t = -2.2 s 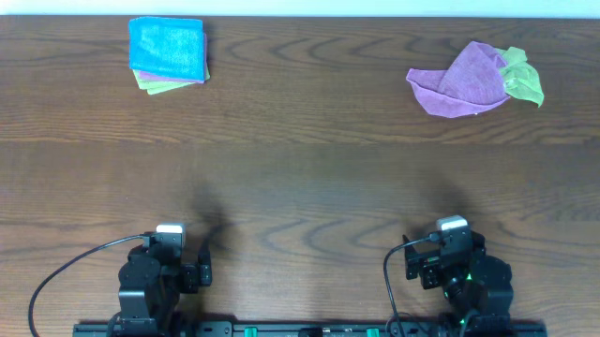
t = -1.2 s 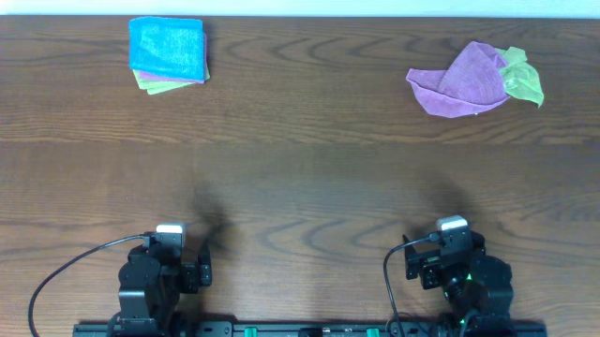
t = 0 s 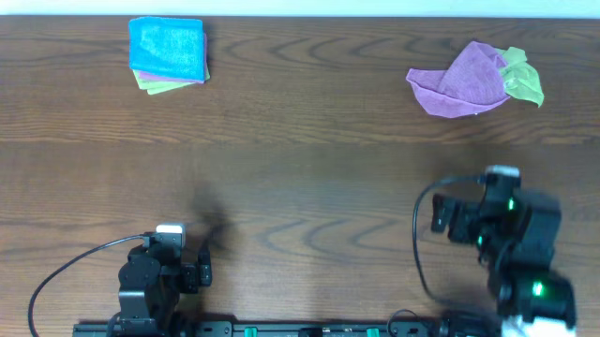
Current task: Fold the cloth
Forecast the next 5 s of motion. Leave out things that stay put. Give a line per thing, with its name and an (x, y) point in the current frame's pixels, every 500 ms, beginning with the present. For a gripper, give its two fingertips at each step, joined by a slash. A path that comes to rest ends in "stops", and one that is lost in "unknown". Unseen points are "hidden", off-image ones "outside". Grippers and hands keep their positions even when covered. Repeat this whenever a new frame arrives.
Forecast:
purple cloth: (461, 81) (461, 81) (461, 81) (461, 81) (462, 82) (460, 83) (453, 78) (426, 83) (362, 129) (307, 165) (321, 126)
robot's right gripper: (436, 194)/(485, 200) (448, 119)/(496, 133) (466, 84)/(513, 99) (451, 73)/(490, 90) (450, 67)/(480, 84) (456, 82)/(466, 88) (460, 80)/(460, 80) (437, 79)/(437, 79) (364, 119)/(364, 119) (309, 147)/(320, 143) (347, 115)/(393, 105)

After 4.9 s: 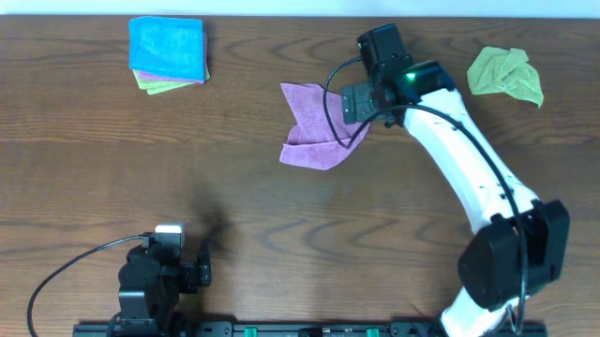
purple cloth: (321, 126) (321, 126) (321, 126) (321, 126) (321, 126) (319, 129) (305, 153) (291, 178) (286, 187) stops
robot's left gripper: (159, 240)/(205, 243) (159, 240)/(205, 243) (159, 239)/(205, 243) (159, 239)/(205, 243) (159, 239)/(205, 243) (159, 239)/(205, 243) (159, 239)/(205, 242) (173, 234)/(216, 237) (201, 206)/(237, 193) (222, 229)/(248, 197) (231, 245)/(248, 207)
robot's right gripper: (351, 108)/(398, 101) (319, 127)/(357, 108) (290, 161)/(315, 141) (280, 166)/(303, 143) (281, 157)/(303, 135) (295, 158)/(295, 158) (242, 218)/(254, 201) (289, 172)/(315, 164) (331, 168)/(351, 164) (350, 163)/(368, 161) (351, 162)/(370, 159)

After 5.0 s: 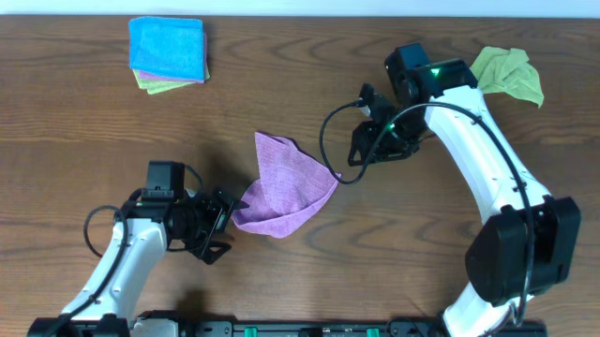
purple cloth: (286, 187) (286, 187) (286, 187) (286, 187) (287, 187) (288, 187) (288, 187) (284, 189) (287, 186) (302, 133) (298, 118)
robot's left gripper: (231, 245)/(248, 207) (240, 240)/(255, 207) (247, 219)/(248, 218) (250, 216)/(251, 216) (252, 216)/(253, 216) (253, 216)/(253, 216) (253, 216)/(253, 216) (254, 216)/(254, 215) (255, 203)/(255, 203) (248, 118)/(248, 117) (235, 92)/(235, 91)
robot's right gripper: (351, 162)/(370, 159) (351, 162)/(371, 159) (347, 168)/(371, 165) (335, 178)/(354, 182) (332, 170)/(351, 176) (328, 172)/(347, 176) (329, 173)/(346, 178) (324, 180)/(329, 182) (333, 180)/(333, 180) (351, 125)/(351, 125) (364, 92)/(364, 92)

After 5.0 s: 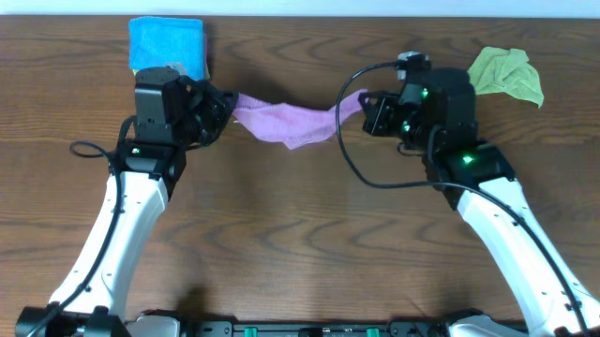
purple cloth: (298, 121) (303, 84) (307, 75) (309, 91) (310, 106) (308, 120) (312, 141) (307, 156) (306, 164) (304, 159) (304, 144)
robot's left gripper: (235, 95)/(236, 94) (240, 52)/(240, 52) (241, 10)/(241, 10) (247, 65)/(248, 65) (246, 118)/(247, 118) (250, 153)/(251, 152) (264, 187)/(264, 187) (259, 208)/(260, 208) (259, 207)/(259, 206) (258, 196)/(258, 195) (249, 155)/(249, 155)
robot's right gripper: (362, 95)/(362, 95) (372, 58)/(372, 58) (387, 16)/(387, 16) (384, 63)/(384, 63) (382, 109)/(382, 109) (377, 147)/(377, 147) (373, 171)/(373, 171) (370, 189)/(370, 189) (370, 198)/(370, 198) (366, 174)/(366, 174) (369, 133)/(369, 133)

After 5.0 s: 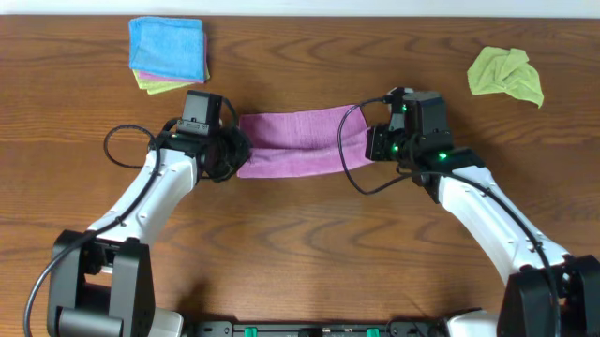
purple cloth: (304, 143) (303, 137) (303, 135) (301, 134) (300, 134) (295, 134) (295, 134) (295, 134) (295, 133) (294, 132) (290, 133)
robot's left gripper: (248, 153)/(249, 153) (245, 127)/(245, 126) (245, 122)/(246, 122) (242, 118)/(242, 117) (236, 123)/(247, 111) (216, 125)/(241, 104) (235, 121)/(245, 113) (243, 135)/(243, 135) stops
robot's right gripper: (369, 131)/(369, 131) (365, 112)/(365, 112) (362, 111)/(362, 111) (360, 109)/(360, 109) (355, 108)/(369, 109) (350, 115)/(375, 119) (358, 119)/(387, 143) (353, 122)/(378, 148) (345, 118)/(365, 144) (341, 128)/(346, 135) (342, 114)/(342, 114)

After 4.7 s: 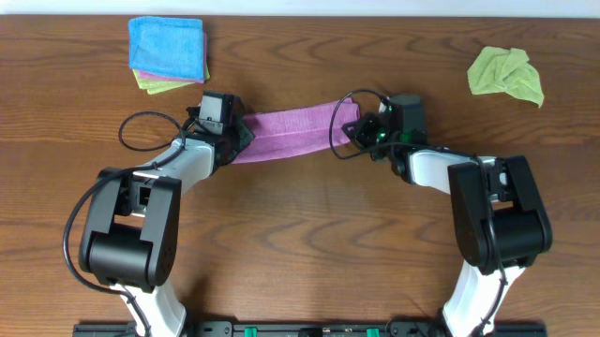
purple cloth: (294, 132) (286, 133) (278, 134) (267, 136) (264, 137) (260, 139) (257, 140) stops
robot's left gripper: (242, 138)/(242, 137) (245, 138)/(246, 138) (249, 137)/(249, 137) (240, 124)/(241, 124) (219, 118)/(219, 118) (218, 120)/(218, 119) (210, 118)/(211, 118) (210, 121)/(210, 120) (208, 119)/(208, 118) (181, 151)/(201, 128) (202, 178)/(219, 152)
robot's right gripper: (344, 125)/(344, 125) (335, 109)/(335, 109) (294, 121)/(294, 121) (274, 129)/(274, 129) (265, 133)/(265, 133) (253, 130)/(253, 130) (248, 140)/(248, 140) (228, 138)/(238, 136) (220, 141)/(237, 138) (275, 130)/(310, 128) (350, 153)/(390, 147)

